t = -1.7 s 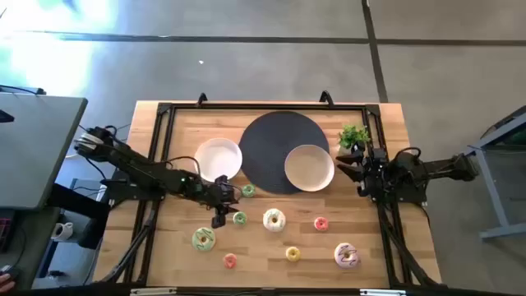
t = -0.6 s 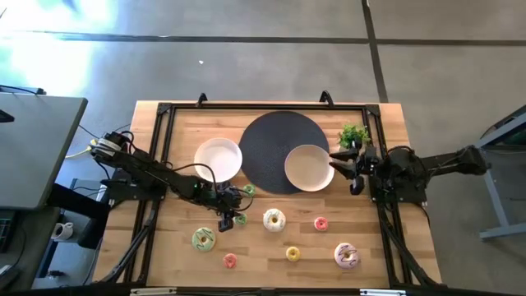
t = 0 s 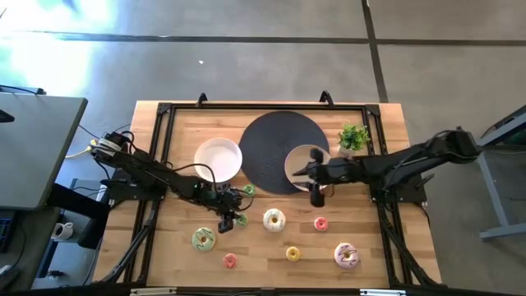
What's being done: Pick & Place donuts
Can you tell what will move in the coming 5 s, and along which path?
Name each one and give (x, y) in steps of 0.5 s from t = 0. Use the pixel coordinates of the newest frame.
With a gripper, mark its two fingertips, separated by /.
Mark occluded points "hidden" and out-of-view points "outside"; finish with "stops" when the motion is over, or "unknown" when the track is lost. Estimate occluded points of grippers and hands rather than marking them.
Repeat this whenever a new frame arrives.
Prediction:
small green donut: (241, 220) (241, 212) (234, 190) (222, 159) stops
small green donut: (248, 191) (248, 191) (248, 191) (248, 191) (248, 191) (248, 190) (247, 190) (243, 187) (235, 171) (233, 154) (234, 155)
robot's left gripper: (240, 211)/(240, 218) (241, 212)/(241, 213) (223, 173)/(223, 173) (218, 156)/(218, 156) (219, 152)/(223, 156) (221, 146)/(226, 152) (221, 145)/(226, 151) (221, 145)/(226, 151) (218, 136)/(223, 142) stops
robot's right gripper: (291, 184)/(291, 177) (281, 183)/(282, 176) (279, 182)/(279, 175) (270, 186)/(270, 179) (255, 189)/(255, 182) (247, 190)/(247, 184) (250, 188)/(250, 186) (246, 186)/(246, 186) (234, 158)/(234, 158) (238, 153)/(238, 153) (237, 154)/(238, 149)

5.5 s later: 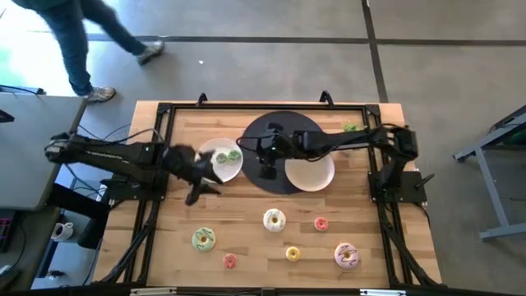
small pink donut: (230, 261) (230, 261) (230, 261) (230, 259) (230, 251) (226, 192) (226, 173) stops
robot's left gripper: (223, 187)/(221, 196) (231, 230)/(227, 239) (235, 250)/(231, 259) (235, 251)/(232, 260) (233, 247)/(233, 248) (224, 179)/(224, 179) (226, 164)/(226, 164) (226, 165)/(228, 168) (232, 159)/(235, 166) (245, 155)/(247, 163) (245, 156)/(248, 163)
robot's right gripper: (256, 155)/(257, 149) (264, 152)/(265, 146) (264, 152)/(265, 146) (264, 152)/(265, 146) (264, 152)/(265, 146) (267, 154)/(268, 147) (268, 154)/(269, 148) (269, 154)/(269, 147) (286, 170)/(286, 161) (319, 203)/(320, 195) (325, 224)/(326, 217)

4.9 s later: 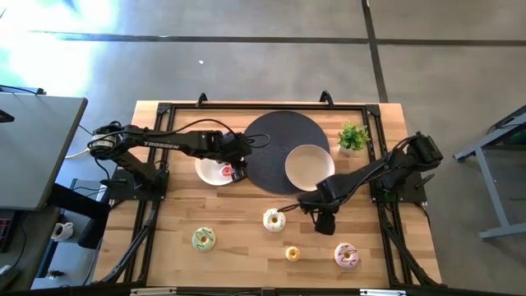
small pink donut: hidden hidden (298, 217) (248, 158) (228, 146) (226, 147) (224, 148) (224, 149) hidden hidden hidden
robot's left gripper: (245, 156)/(248, 163) (245, 156)/(248, 163) (238, 149)/(240, 157) (215, 125)/(219, 133) (211, 123)/(215, 131) (211, 126)/(215, 135) (211, 126)/(215, 134) (221, 140)/(224, 148) (246, 172)/(246, 180) stops
robot's right gripper: (325, 221)/(327, 213) (324, 222)/(325, 217) (301, 217)/(302, 216) (250, 159)/(251, 158) (229, 148)/(230, 147) (227, 151)/(228, 150) (231, 152)/(233, 148) (261, 145)/(262, 139) (289, 176)/(290, 170) (293, 228)/(294, 222) (298, 248)/(297, 242)

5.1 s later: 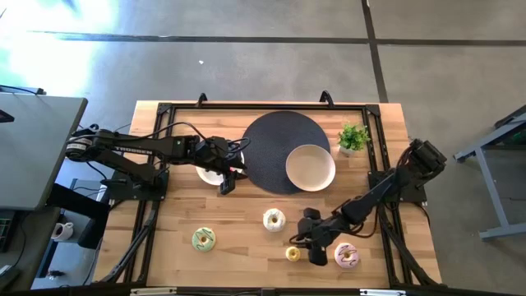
small yellow donut: (293, 253) (291, 255) (281, 242) (244, 180) (222, 168) (216, 173) stops
robot's left gripper: (247, 169)/(248, 177) (247, 169)/(248, 177) (245, 167)/(246, 175) (232, 148)/(233, 157) (225, 140)/(227, 149) stops
robot's right gripper: (297, 248)/(297, 242) (295, 253)/(294, 248) (283, 257)/(283, 256) (249, 169)/(249, 169) (220, 172)/(220, 171) (217, 173)/(218, 169) (233, 184)/(234, 177) (273, 210)/(273, 203) (278, 218)/(278, 210) (278, 213)/(279, 210) (308, 166)/(309, 166)

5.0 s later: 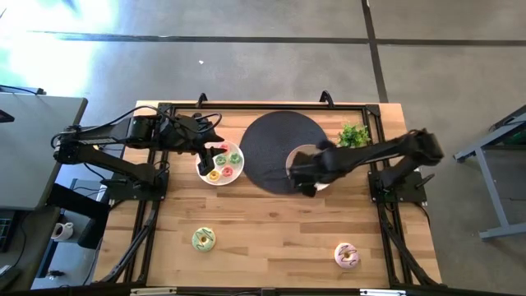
large pink striped donut: (346, 255) (346, 255) (346, 255) (346, 255) (346, 255) (346, 255) hidden hidden (302, 209) (299, 172) (302, 161)
robot's left gripper: (224, 140)/(226, 149) (224, 139)/(227, 148) (226, 139)/(228, 148) (226, 139)/(228, 148) (229, 141)/(231, 150) (239, 143)/(242, 152) (240, 146)/(243, 155) (240, 147)/(243, 155) (223, 186)/(220, 195) (206, 212)/(204, 221) (208, 215)/(206, 224)
robot's right gripper: (308, 166)/(309, 166) (324, 160)/(325, 160) (319, 161)/(323, 156) (315, 188)/(318, 181) (336, 238)/(337, 230) (344, 249)/(344, 240) (346, 249)/(345, 241) (342, 242)/(342, 241) (311, 215)/(311, 215) (308, 160)/(308, 160) (308, 155)/(308, 155)

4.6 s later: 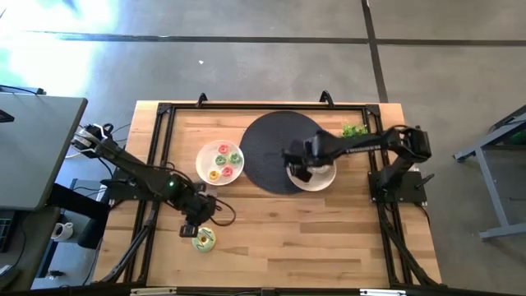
large green striped donut: (204, 239) (204, 239) (204, 239) (204, 239) (205, 238) (240, 219) (287, 185) (304, 179) (314, 179) (319, 180) (321, 180)
robot's left gripper: (204, 213)/(202, 222) (208, 215)/(206, 224) (208, 215)/(206, 224) (208, 229)/(205, 238) (209, 229)/(207, 236) (240, 213)/(240, 214) (291, 175)/(291, 175) (313, 175)/(313, 175) (315, 171)/(316, 176) (309, 170)/(311, 180) (296, 158)/(297, 169)
robot's right gripper: (309, 154)/(309, 153) (307, 154)/(308, 153) (306, 160)/(309, 156) (305, 156)/(309, 151) (305, 157)/(308, 152) (317, 164)/(320, 159) (342, 161)/(347, 156) stops

